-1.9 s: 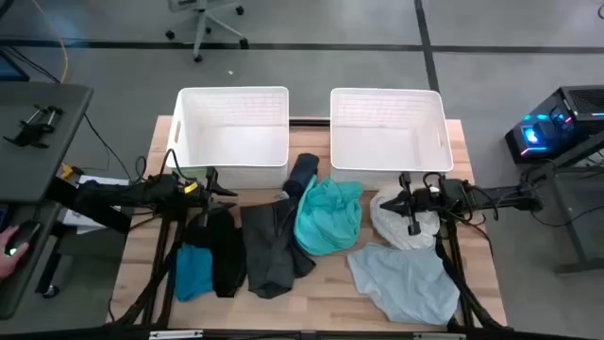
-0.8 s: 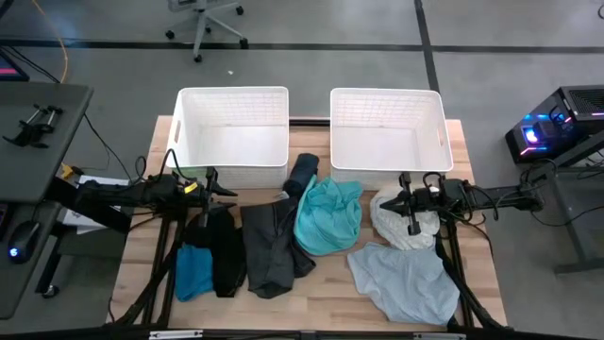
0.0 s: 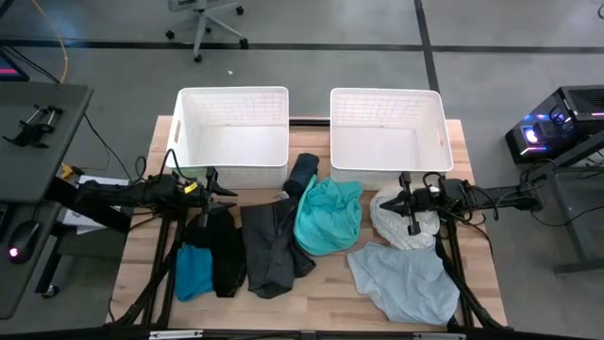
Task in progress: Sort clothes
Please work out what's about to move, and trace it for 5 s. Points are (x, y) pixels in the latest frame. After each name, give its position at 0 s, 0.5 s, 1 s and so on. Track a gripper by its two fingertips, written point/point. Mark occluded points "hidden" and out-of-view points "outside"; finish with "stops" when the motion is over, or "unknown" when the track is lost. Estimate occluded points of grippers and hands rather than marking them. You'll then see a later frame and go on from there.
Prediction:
dark gray garment: (274, 247) (274, 247) (274, 247) (274, 247) (274, 247) (274, 247) (274, 247) (274, 247) (278, 246) (285, 242) (293, 239)
turquoise garment: (328, 215) (328, 215) (328, 215) (328, 215) (328, 215) (328, 215) (328, 215) (328, 215) (332, 215) (340, 216) (348, 216)
robot's left gripper: (238, 197)/(237, 204) (237, 195)/(236, 202) (212, 157)/(209, 162) (238, 171)/(238, 179) (273, 182)/(274, 191) (297, 206)/(298, 214) (273, 233)/(272, 247) (247, 237)/(261, 244) (250, 229)/(263, 230) (269, 221)/(276, 223) (286, 222)/(286, 222)

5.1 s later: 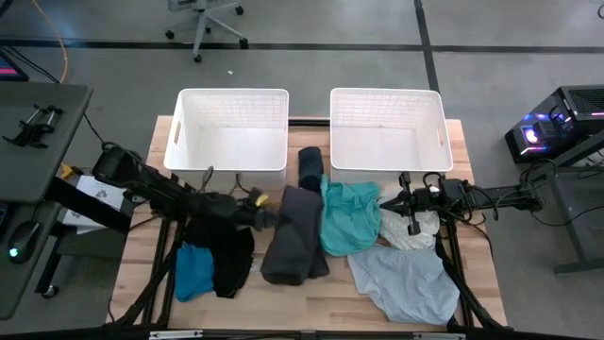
dark gray garment: (294, 238) (272, 194) (250, 150) (249, 137) (246, 142) stops
robot's left gripper: (291, 219)/(291, 219) (286, 160)/(286, 160) (240, 84)/(240, 85) (249, 122)/(251, 122) (249, 105)/(259, 105) (263, 118)/(271, 127) (313, 160)/(318, 173) (330, 178)/(335, 191) (320, 178)/(324, 191) (316, 215)/(320, 227) (323, 228)/(330, 238)

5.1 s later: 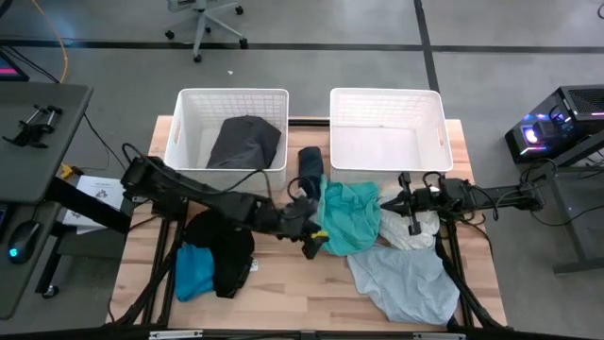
white garment: (408, 220) (408, 220) (408, 220) (408, 220) (405, 220) (400, 168) (394, 115) (385, 130) (376, 145) stops
robot's left gripper: (322, 227)/(329, 237) (315, 190)/(321, 202) (296, 176)/(303, 189) (290, 191)/(294, 206) (294, 193)/(296, 209) (303, 186)/(307, 202) (310, 168)/(313, 185) (310, 168)/(313, 184) (308, 182)/(310, 199) (296, 190)/(298, 207) (294, 190)/(296, 207)
robot's right gripper: (381, 207)/(381, 207) (399, 191)/(399, 191) (411, 219)/(411, 218) (406, 224)/(417, 210) (395, 226)/(400, 221) (398, 209)/(398, 209) (409, 114)/(409, 114) (393, 115)/(394, 114) (387, 136)/(396, 129) (370, 179)/(376, 168) (377, 246)/(382, 235)

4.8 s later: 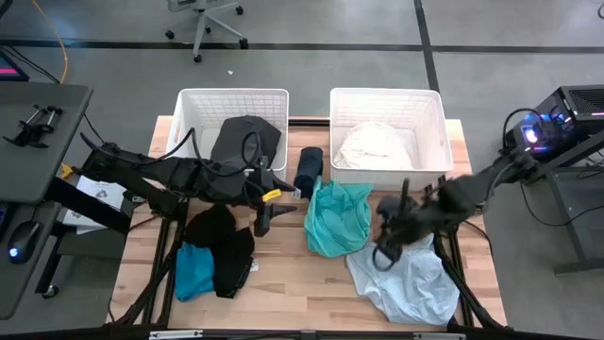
turquoise garment: (339, 218) (339, 218) (330, 214) (348, 193) (365, 171) (382, 149) stops
robot's left gripper: (296, 190)/(297, 207) (294, 194)/(296, 209) (296, 190)/(299, 205) (291, 186)/(291, 204) (291, 182)/(292, 200) (291, 181)/(292, 201) (291, 181)/(292, 199) (282, 158)/(289, 171) (289, 173)/(297, 180) (309, 201)/(316, 213) (308, 217)/(310, 234)
robot's right gripper: (375, 239)/(381, 228) (362, 237)/(368, 229) (345, 226)/(346, 225) (333, 186)/(333, 186) (378, 108)/(378, 107) (383, 157)/(387, 155) (390, 126)/(400, 122) (376, 213)/(376, 200) (410, 269)/(403, 254) (412, 273)/(413, 261) (409, 266)/(418, 253)

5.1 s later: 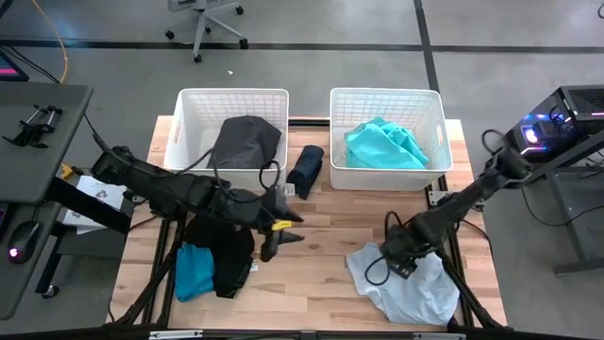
pale blue garment: (407, 281) (399, 275) (367, 214) (385, 143) stops
robot's left gripper: (303, 222)/(303, 238) (261, 182)/(263, 198) (256, 158)/(260, 173) (270, 163)/(275, 178) (271, 164)/(276, 179) (272, 165)/(277, 181) (296, 184)/(301, 201) (305, 173)/(313, 184) (309, 168)/(318, 176) (305, 167)/(311, 179) (310, 189)/(317, 199)
robot's right gripper: (411, 266)/(420, 254) (403, 264)/(404, 263) (381, 199)/(381, 199) (424, 81)/(425, 81) (379, 147)/(380, 146) (381, 153)/(386, 151) (382, 124)/(390, 118) (374, 204)/(378, 193) (375, 231)/(380, 222) stops

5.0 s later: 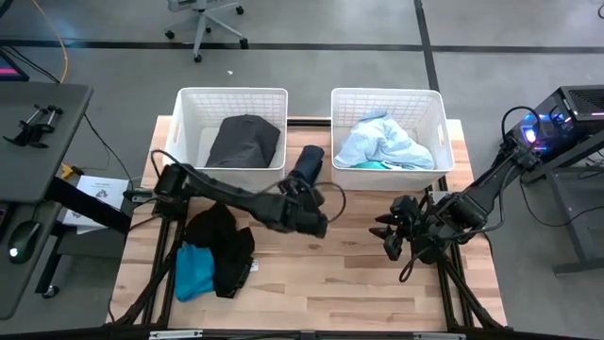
rolled navy garment: (305, 171) (306, 171) (312, 185) (312, 229) (309, 242) (308, 244) (306, 229) (295, 153) (238, 110) (236, 135) (234, 138)
robot's left gripper: (310, 189)/(317, 199) (302, 190)/(311, 196) (305, 213)/(305, 213) (296, 248)/(297, 251) (320, 229)/(320, 244) (303, 227)/(306, 243) (309, 240)/(310, 241) (294, 158)/(296, 160) (239, 110)/(241, 112) (233, 141)/(239, 146) (232, 139)/(239, 144)
robot's right gripper: (371, 229)/(376, 220) (372, 232)/(377, 222) (371, 229)/(376, 219) (371, 225)/(376, 215) (373, 225)/(378, 215) (379, 242)/(382, 231) (374, 231)/(379, 220) (362, 211)/(368, 202) (346, 202)/(352, 194) (340, 214)/(346, 206) (339, 223)/(344, 213)

